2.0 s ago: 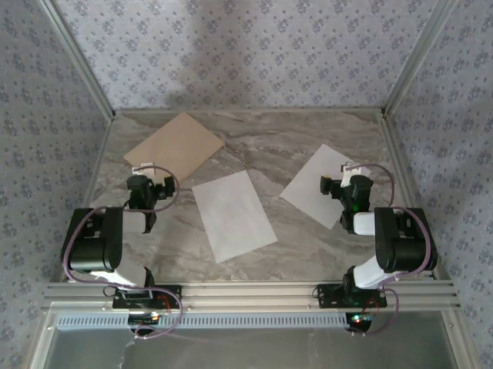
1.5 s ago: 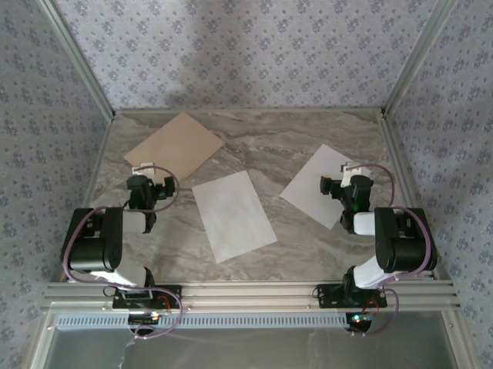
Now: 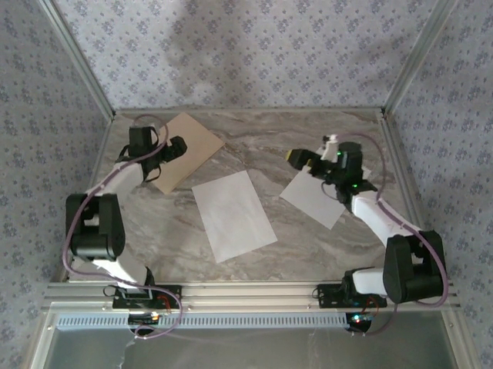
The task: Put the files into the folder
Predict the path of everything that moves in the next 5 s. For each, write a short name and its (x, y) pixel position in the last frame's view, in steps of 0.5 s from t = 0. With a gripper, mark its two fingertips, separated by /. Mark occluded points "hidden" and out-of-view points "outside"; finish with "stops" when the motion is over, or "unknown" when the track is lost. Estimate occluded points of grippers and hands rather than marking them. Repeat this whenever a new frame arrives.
brown cardboard folder: (174, 153) (174, 153) (175, 155) (176, 157) (176, 158) (176, 158) (176, 158) (179, 156) (190, 151) (197, 148) (197, 148)
white paper sheet: (234, 216) (234, 216) (234, 216) (234, 216) (234, 216) (234, 216) (234, 216) (235, 215) (247, 212) (257, 209) (257, 209)
robot's left gripper: (161, 156)/(181, 145) (170, 170)/(188, 158) (171, 180)/(189, 167) (171, 177)/(189, 165) (177, 180)/(194, 170) (150, 158)/(172, 148) (131, 147)/(153, 139) (139, 155)/(160, 145) (156, 164)/(177, 156) (166, 171)/(191, 169) (155, 164)/(177, 154)
robot's right gripper: (289, 154)/(305, 160) (241, 180)/(257, 185) (223, 188)/(240, 193) (222, 186)/(239, 191) (226, 189)/(244, 193) (225, 188)/(244, 192) (221, 190)/(240, 193) (227, 191)/(246, 196) (244, 189)/(263, 194) (256, 184)/(276, 191) (225, 157)/(240, 163)

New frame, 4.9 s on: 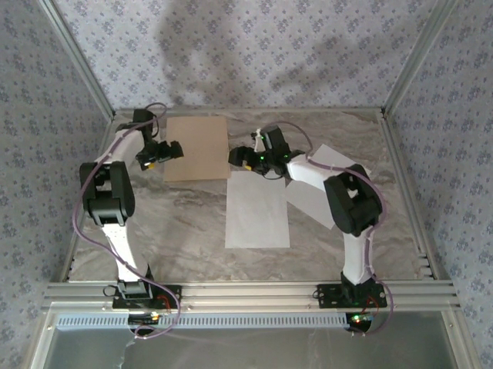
brown cardboard folder: (197, 148) (197, 148) (197, 148) (197, 148) (195, 148) (198, 147) (220, 151) (239, 155) (243, 155) (240, 157) (236, 158)
robot's left gripper: (156, 166)/(179, 157) (159, 159)/(179, 148) (162, 161)/(181, 149) (163, 157)/(182, 146) (165, 160)/(183, 149) (166, 161)/(184, 149) (193, 162)/(209, 152) (207, 170)/(225, 160) (198, 168)/(221, 168) (204, 175)/(229, 183) (180, 176)/(207, 179)
robot's right gripper: (230, 160)/(246, 166) (217, 153)/(230, 159) (215, 155)/(227, 159) (216, 158)/(229, 162) (212, 156)/(224, 161) (211, 148)/(222, 153) (222, 152)/(234, 158) (233, 144)/(247, 150) (231, 144)/(245, 150) (207, 137)/(220, 143) (186, 149)/(199, 156)

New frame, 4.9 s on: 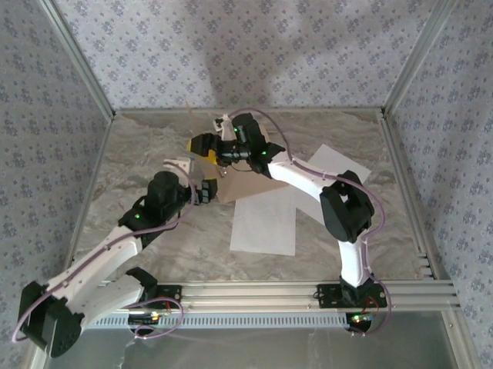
brown cardboard folder: (236, 158) (236, 158) (225, 161) (216, 166) (216, 171) (216, 171) (216, 171) (216, 171) (221, 171) stops
white paper sheet: (264, 214) (264, 214) (264, 214) (264, 214) (264, 214) (264, 214) (264, 214) (264, 214) (263, 219) (261, 223) (261, 223)
robot's left gripper: (185, 174)/(213, 178) (153, 194)/(181, 188) (132, 179)/(160, 168) (139, 189)/(162, 173) (168, 188)/(187, 176) (192, 159)/(212, 151) (219, 136)/(237, 133) (242, 146)/(260, 145) (257, 157)/(274, 157) (259, 157)/(278, 157) (232, 188)/(252, 187)
robot's right gripper: (188, 148)/(202, 156) (192, 146)/(206, 154) (175, 154)/(189, 161) (173, 169)/(187, 176) (218, 152)/(233, 159) (254, 181)/(273, 186) (274, 209)/(292, 216) (286, 214)/(304, 221) (294, 212)/(309, 221) (293, 211)/(308, 219) (285, 215)/(299, 224)

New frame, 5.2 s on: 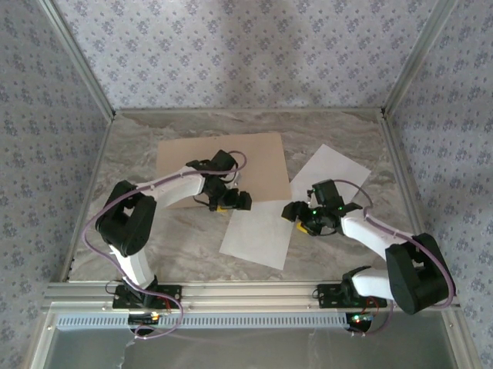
white paper sheet: (260, 224) (264, 224) (267, 224) (274, 225) (282, 225) (289, 224) (295, 223) (297, 223) (298, 222) (298, 221) (304, 216)
robot's left gripper: (227, 210)/(247, 209) (231, 216)/(250, 215) (237, 220)/(257, 220) (245, 221)/(265, 222) (255, 221)/(274, 222) (262, 221)/(281, 222) (270, 222)/(288, 222) (273, 222)/(291, 221) (274, 222)/(292, 220) (279, 224)/(297, 223) (270, 210)/(287, 208)
robot's right gripper: (283, 216)/(296, 225) (282, 217)/(296, 227) (283, 218)/(297, 228) (289, 219)/(304, 231) (296, 224)/(313, 237) (299, 224)/(315, 238) (300, 225)/(316, 240) (302, 226)/(316, 240) (305, 229)/(314, 238) (305, 226)/(309, 231) (311, 221)/(314, 225)

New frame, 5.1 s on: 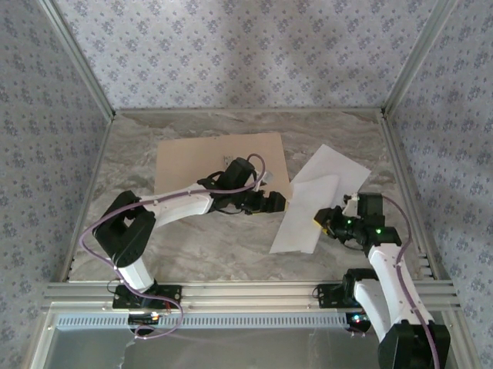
white paper sheet: (305, 214) (303, 193) (292, 188) (281, 183) (277, 180) (267, 178) (269, 179) (273, 173) (269, 180) stops
robot's left gripper: (269, 211)/(286, 209) (262, 202)/(279, 199) (265, 195)/(277, 193) (262, 193)/(268, 193) (264, 193)/(265, 193) (263, 179)/(264, 179) (271, 171)/(271, 171) (269, 175)/(269, 175) (249, 184)/(249, 184) stops
robot's right gripper: (313, 218)/(316, 222) (314, 199)/(316, 202) (300, 190)/(301, 192) (296, 190)/(298, 192) (295, 190)/(298, 192) (292, 189)/(299, 200) (293, 182)/(292, 198) (299, 176)/(291, 192) (296, 180)/(291, 190) (294, 184)/(290, 190) (291, 187)/(289, 191)

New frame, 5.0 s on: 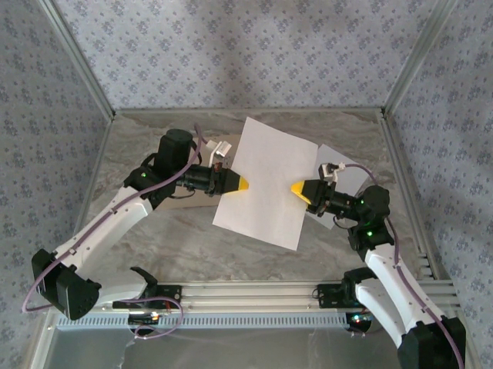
white paper sheet: (269, 184) (269, 182) (279, 177) (291, 171) (268, 161) (244, 151) (220, 141) (212, 145) stops
robot's left gripper: (247, 187)/(248, 187) (248, 186)/(248, 185) (222, 180)/(236, 174) (180, 200)/(198, 187) (169, 201)/(185, 188) (171, 201)/(185, 188) stops
robot's right gripper: (291, 187)/(289, 191) (290, 189)/(290, 190) (293, 190)/(293, 190) (286, 172)/(286, 172) (234, 146)/(234, 146) (229, 144)/(230, 143) (227, 141)/(227, 141) (219, 146)/(220, 146) (221, 144)/(221, 144) (221, 145)/(221, 145) (219, 152)/(219, 151)

